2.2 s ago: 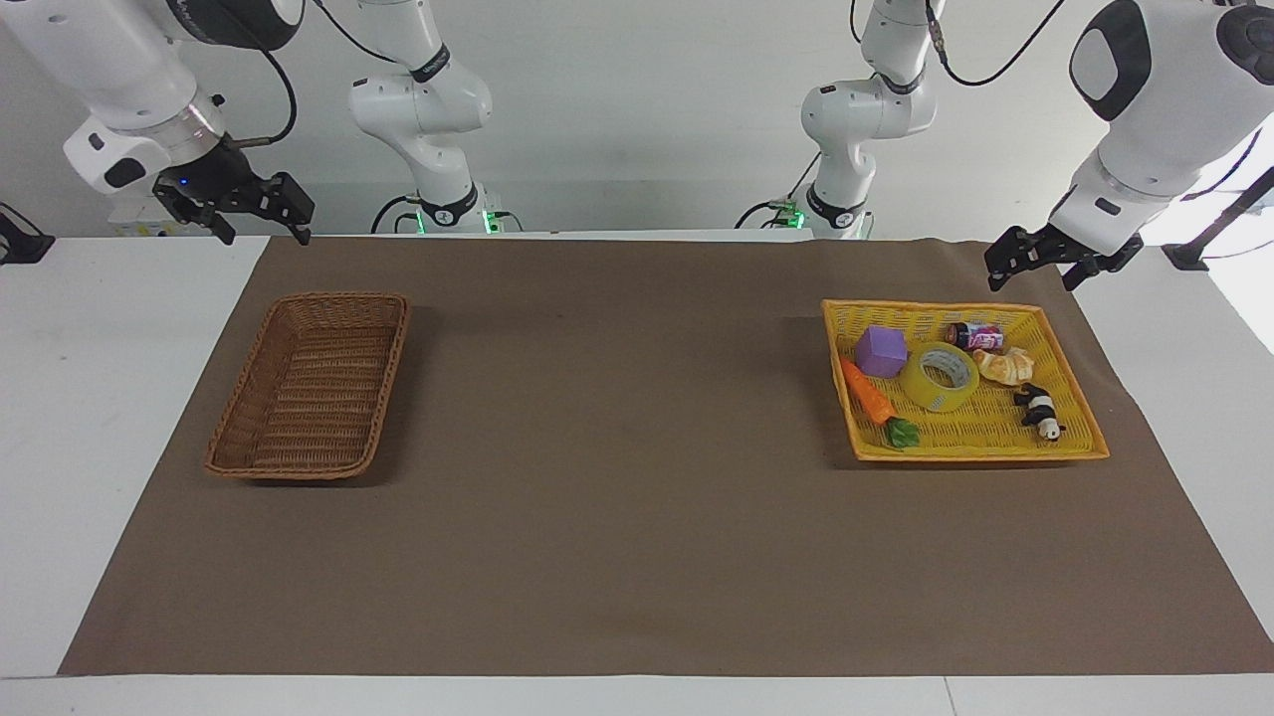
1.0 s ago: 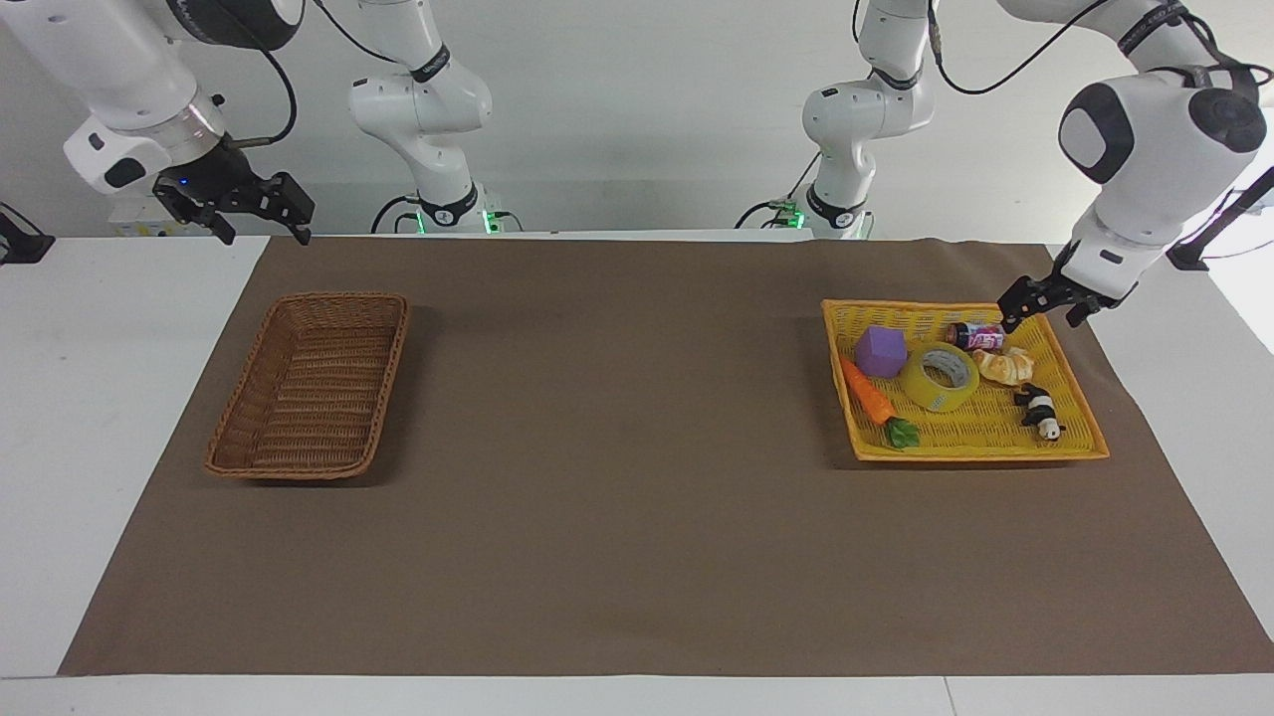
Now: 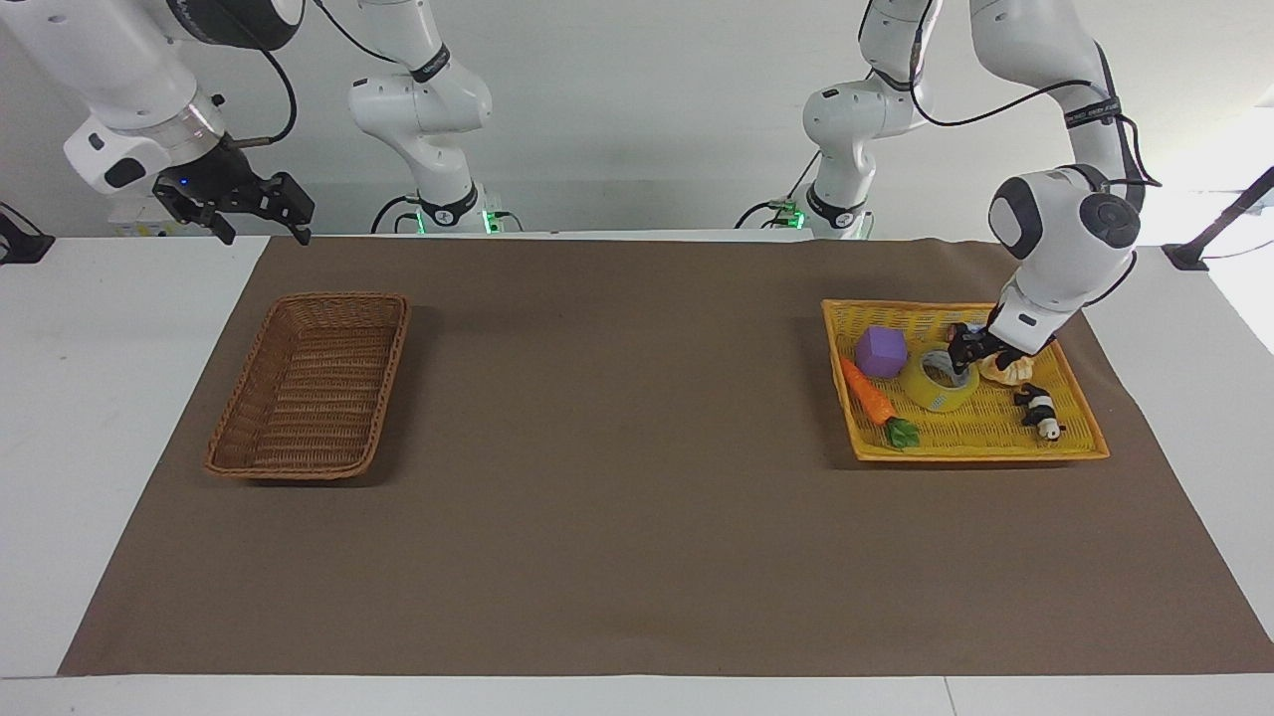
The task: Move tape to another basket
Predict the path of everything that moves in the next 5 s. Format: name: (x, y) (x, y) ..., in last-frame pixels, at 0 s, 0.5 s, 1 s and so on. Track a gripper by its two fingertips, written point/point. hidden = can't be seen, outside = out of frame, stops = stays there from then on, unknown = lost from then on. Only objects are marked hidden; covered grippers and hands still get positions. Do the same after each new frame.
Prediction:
yellow tape roll: (940, 376) (940, 376) (939, 379) (942, 374) (893, 352) (733, 315) (690, 308) stops
robot's left gripper: (959, 371)/(999, 367) (947, 383)/(983, 379) (939, 390)/(971, 387) (953, 387)/(966, 386) (932, 358)/(945, 357) (724, 319)/(736, 317) (712, 318)/(725, 316) stops
robot's right gripper: (233, 239)/(304, 239) (233, 239)/(304, 239) (233, 239)/(304, 239) (233, 239)/(304, 239) (233, 239)/(304, 239) (233, 239)/(304, 239) (237, 240)/(307, 239) (401, 278)/(451, 245) (556, 328)/(581, 296) (627, 333)/(653, 302) (637, 331)/(664, 296)

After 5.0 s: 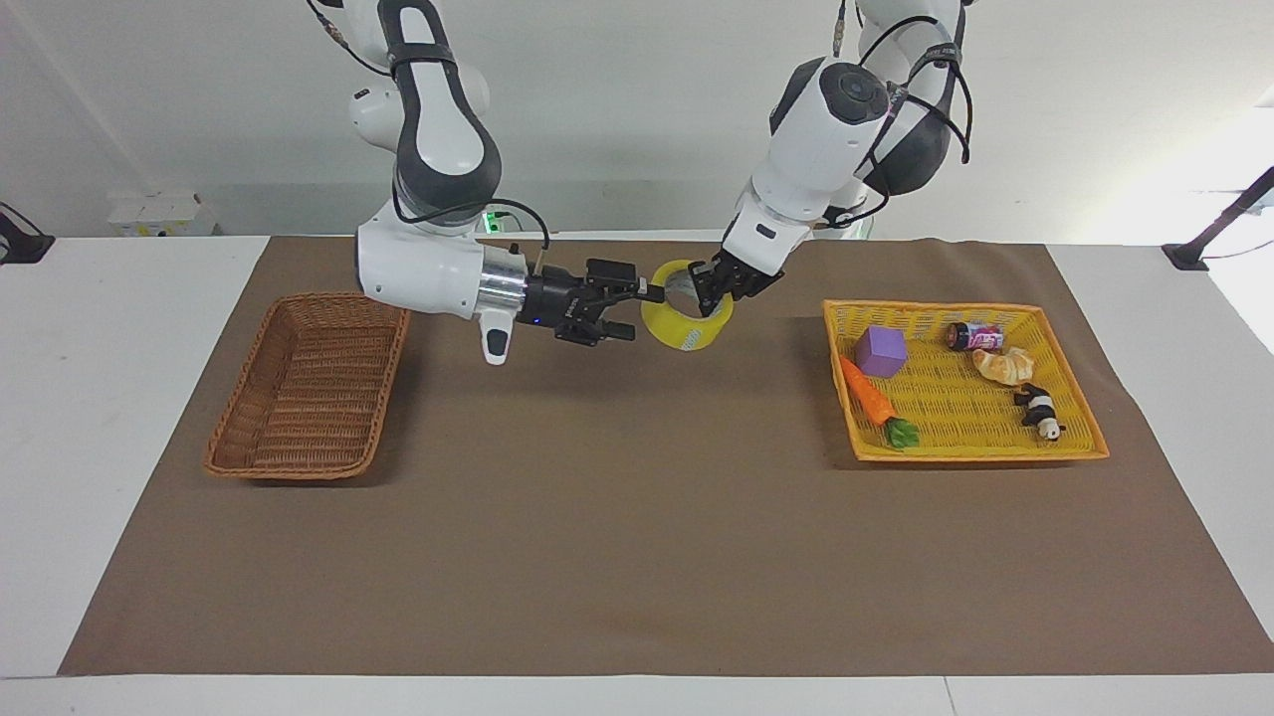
yellow tape roll: (687, 304) (687, 304) (687, 304) (687, 304) (684, 306) (630, 324) (450, 345) (356, 352) (328, 356) (326, 361) (320, 366)
robot's left gripper: (705, 315)/(718, 314) (705, 315)/(718, 314) (705, 315)/(718, 314) (705, 315)/(718, 314) (717, 291)/(763, 286) (907, 299)/(964, 289) (1003, 297)/(1062, 288) (1006, 296)/(1065, 287) (1032, 269)/(1092, 257) (1034, 280)/(1095, 269) (1034, 287)/(1096, 276)
robot's right gripper: (635, 332)/(662, 297) (643, 325)/(670, 289) (652, 325)/(676, 294) (660, 320)/(676, 300) (659, 321)/(675, 301) (628, 334)/(645, 315) (423, 362)/(436, 346) (307, 361)/(316, 345) (308, 370)/(317, 354) (305, 372)/(316, 357) (292, 378)/(312, 350)

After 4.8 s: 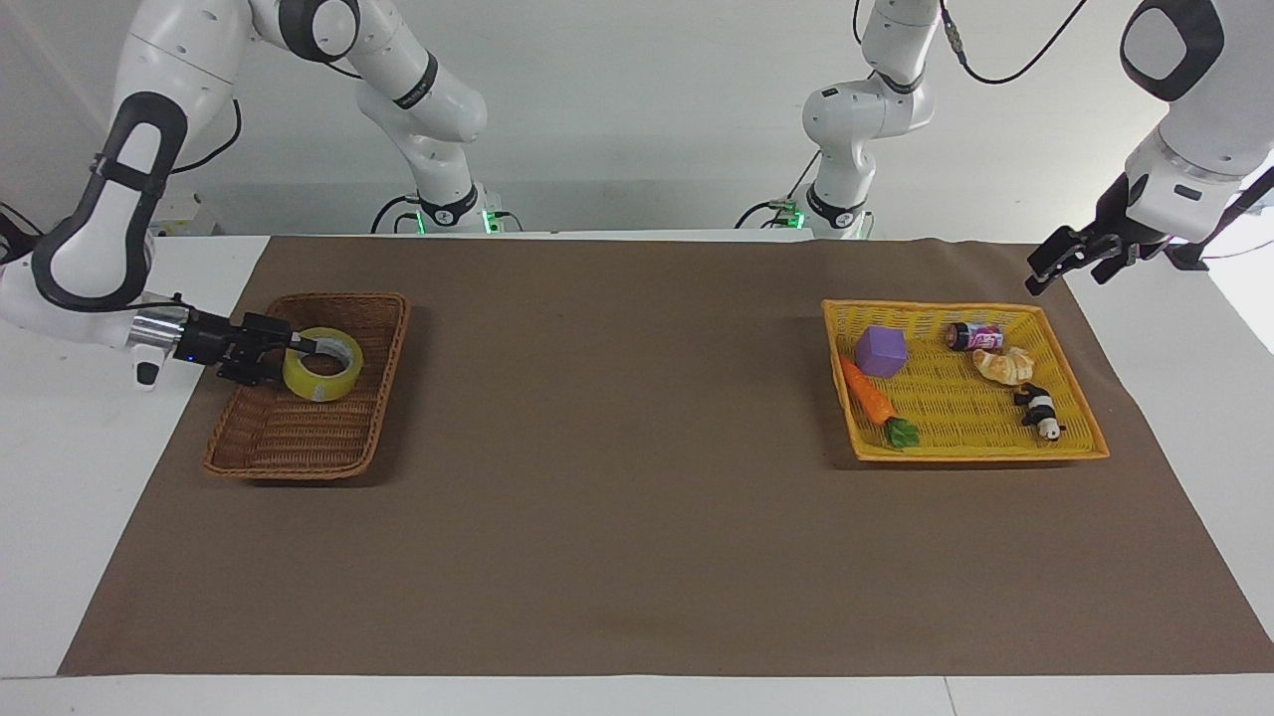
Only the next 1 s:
robot's right gripper: (298, 376)/(316, 350) (270, 379)/(302, 348) (244, 347)/(302, 316)

